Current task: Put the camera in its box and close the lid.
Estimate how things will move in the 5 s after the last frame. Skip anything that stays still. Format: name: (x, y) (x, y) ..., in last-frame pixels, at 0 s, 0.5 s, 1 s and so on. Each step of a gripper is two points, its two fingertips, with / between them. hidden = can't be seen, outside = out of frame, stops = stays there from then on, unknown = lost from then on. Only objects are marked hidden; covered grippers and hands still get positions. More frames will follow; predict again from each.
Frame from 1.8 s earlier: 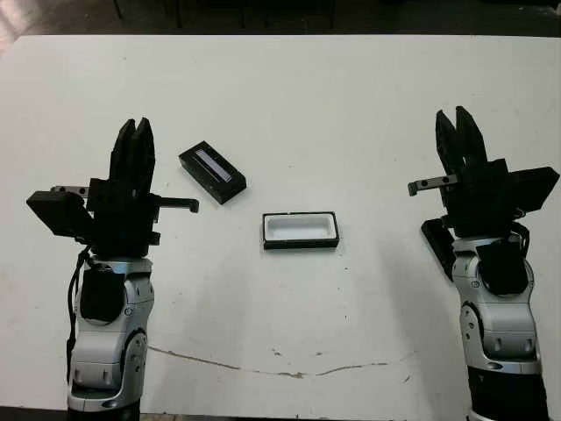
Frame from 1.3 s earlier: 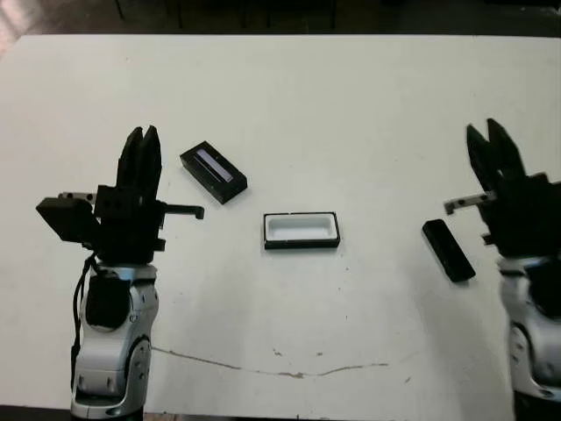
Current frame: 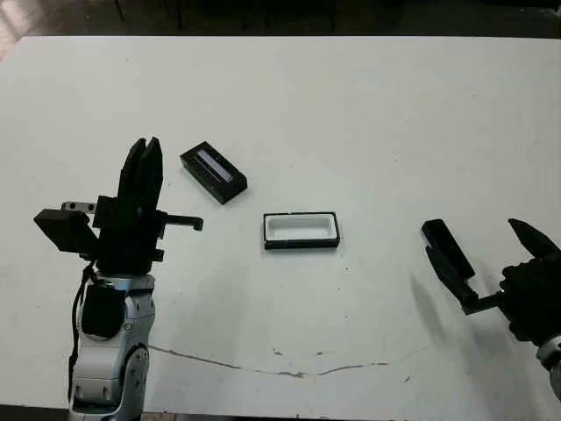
small black camera: (448, 251) (448, 251) (448, 251) (445, 250) (446, 236) (420, 187) (348, 158) (314, 189) (314, 207) (312, 215) (304, 221)
left gripper: (143, 139)/(154, 137) (142, 139)/(154, 138) (143, 140)/(154, 139) (143, 143)/(155, 142) (143, 144)/(156, 144) (145, 145)/(157, 144) (145, 146)/(158, 145) (145, 146)/(158, 145) (147, 145)/(160, 144) (148, 146)/(161, 146) (149, 149)/(162, 149)
right gripper: (427, 246)/(508, 219) (424, 254)/(497, 230) (421, 261)/(482, 239) (425, 260)/(465, 242) (429, 247)/(456, 230) (406, 201)/(430, 178) (342, 177)/(355, 145) (314, 208)/(315, 174) (316, 225)/(313, 193) (316, 233)/(311, 201) (310, 238)/(304, 207)

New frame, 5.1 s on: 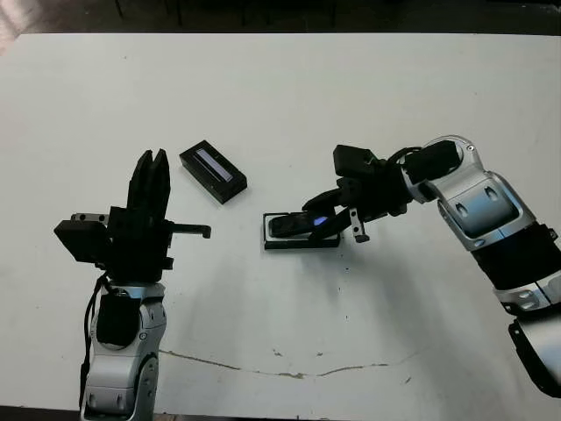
left gripper: (149, 150)/(162, 149) (150, 154)/(163, 153) (150, 153)/(163, 152) (149, 153)/(162, 152) (148, 152)/(161, 152) (148, 152)/(161, 151) (148, 151)/(161, 150) (148, 152)/(161, 151) (144, 148)/(158, 147) (164, 123)/(176, 127) (202, 88)/(211, 98)
right gripper: (309, 239)/(302, 208) (302, 239)/(297, 209) (297, 237)/(295, 204) (301, 193)/(323, 142) (304, 162)/(344, 100) (307, 178)/(331, 137) (311, 193)/(319, 174) (315, 223)/(319, 209) (332, 191)/(341, 179) (350, 150)/(363, 139) (363, 129)/(377, 118)

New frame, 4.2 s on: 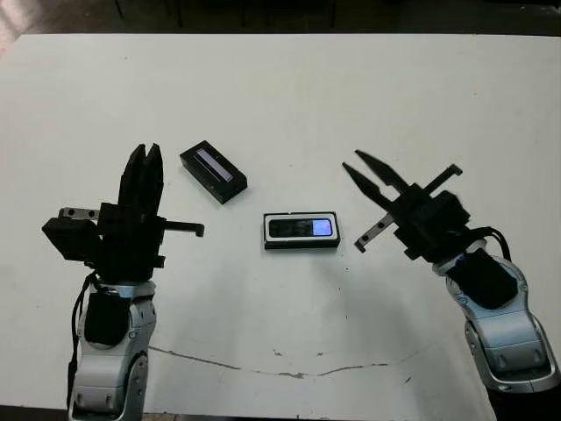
black box lid: (213, 173) (213, 173) (213, 173) (213, 173) (213, 173) (212, 173) (208, 173) (197, 174) (176, 174) (168, 174) (167, 174)
left gripper: (142, 145)/(155, 144) (179, 109)/(190, 115) (217, 74)/(224, 86) (237, 118)/(243, 127) (246, 148)/(249, 155) (243, 159)/(246, 166) (234, 171)/(238, 177) (218, 173)/(223, 179) (204, 181)/(208, 188) (220, 168)/(225, 177) (207, 107)/(217, 118)
right gripper: (343, 162)/(355, 151) (355, 142)/(369, 131) (368, 121)/(383, 110) (373, 120)/(388, 110) (372, 124)/(387, 114) (369, 130)/(383, 120) (366, 135)/(380, 125) (364, 137)/(377, 128) (359, 139)/(372, 130) stops

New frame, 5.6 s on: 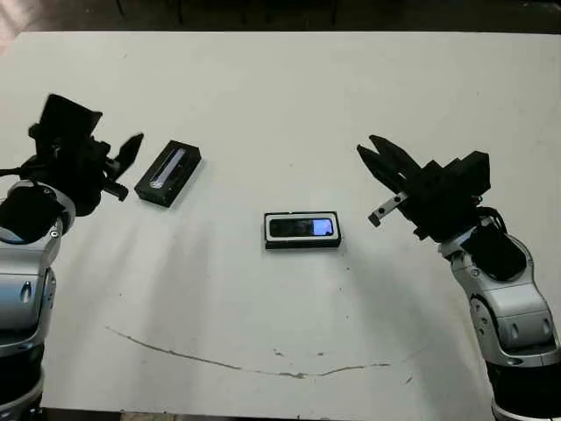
black box lid: (167, 174) (167, 174) (167, 174) (167, 174) (167, 174) (166, 173) (166, 172) (165, 171) (167, 166) (181, 157) (235, 159)
left gripper: (95, 117)/(143, 133) (110, 119)/(186, 154) (118, 137)/(188, 167) (129, 151)/(192, 178) (135, 157)/(193, 187) (132, 164)/(187, 192) (135, 169)/(184, 189) (138, 174)/(181, 187) (141, 172)/(181, 180) (154, 163)/(194, 173) (203, 157)/(238, 185)
right gripper: (357, 146)/(370, 136) (355, 151)/(367, 140) (356, 153)/(367, 143) (356, 155)/(368, 144) (358, 155)/(370, 145) (360, 156)/(372, 145) (361, 157)/(372, 146) (362, 158)/(373, 148) (363, 158)/(374, 148) (368, 157)/(380, 147) (390, 153)/(402, 144)

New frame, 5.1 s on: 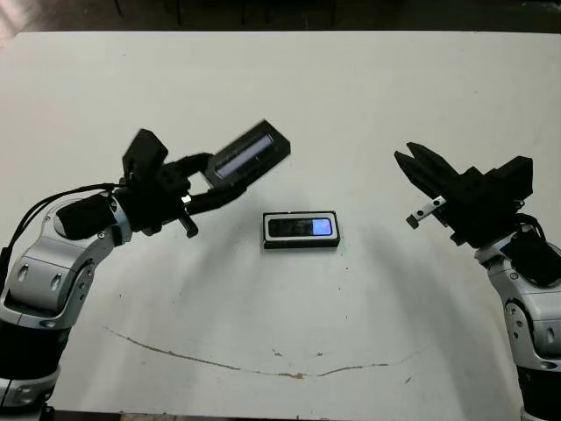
black box lid: (246, 159) (258, 177) (270, 196) (277, 205) (283, 212) (289, 218) (293, 219) (298, 219) (303, 219) (306, 220) (309, 223)
left gripper: (213, 155)/(246, 188) (228, 169)/(254, 203) (242, 182)/(261, 218) (250, 190)/(265, 226) (255, 197)/(267, 232) (260, 204)/(269, 238) (264, 204)/(272, 240) (269, 205)/(278, 240) (274, 206)/(285, 240) (278, 206)/(288, 241) (281, 206)/(290, 244)
right gripper: (394, 152)/(407, 143) (409, 148)/(422, 139) (423, 144)/(437, 136) (424, 146)/(438, 139) (422, 151)/(436, 143) (419, 155)/(434, 147) (420, 155)/(433, 148) (419, 155)/(433, 147) (418, 155)/(432, 147) (419, 155)/(432, 147) (423, 152)/(437, 144)

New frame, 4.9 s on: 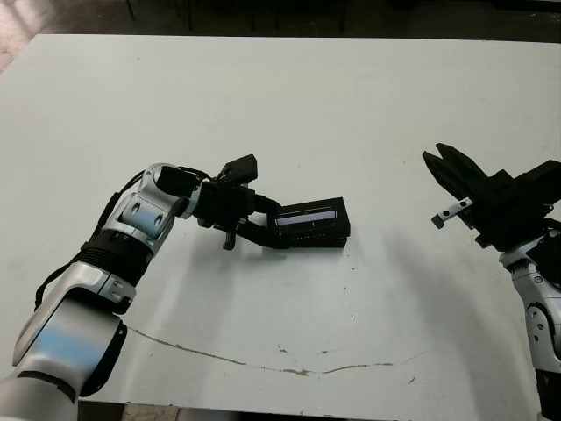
left gripper: (280, 206)/(289, 243) (283, 207)/(289, 248) (282, 208)/(286, 250) (276, 205)/(278, 253) (266, 198)/(262, 260) (236, 182)/(231, 244) (225, 158)/(241, 188) (286, 177)/(297, 181) (307, 205)/(317, 210) (295, 214)/(305, 219) (177, 156)/(188, 155)
right gripper: (423, 152)/(437, 144) (423, 152)/(437, 144) (422, 152)/(435, 145) (417, 154)/(431, 146) (414, 156)/(427, 147) (410, 156)/(422, 148) (403, 159)/(415, 152) (402, 159)/(415, 152) (403, 162)/(416, 155) (402, 160)/(416, 153) (408, 157)/(421, 150)

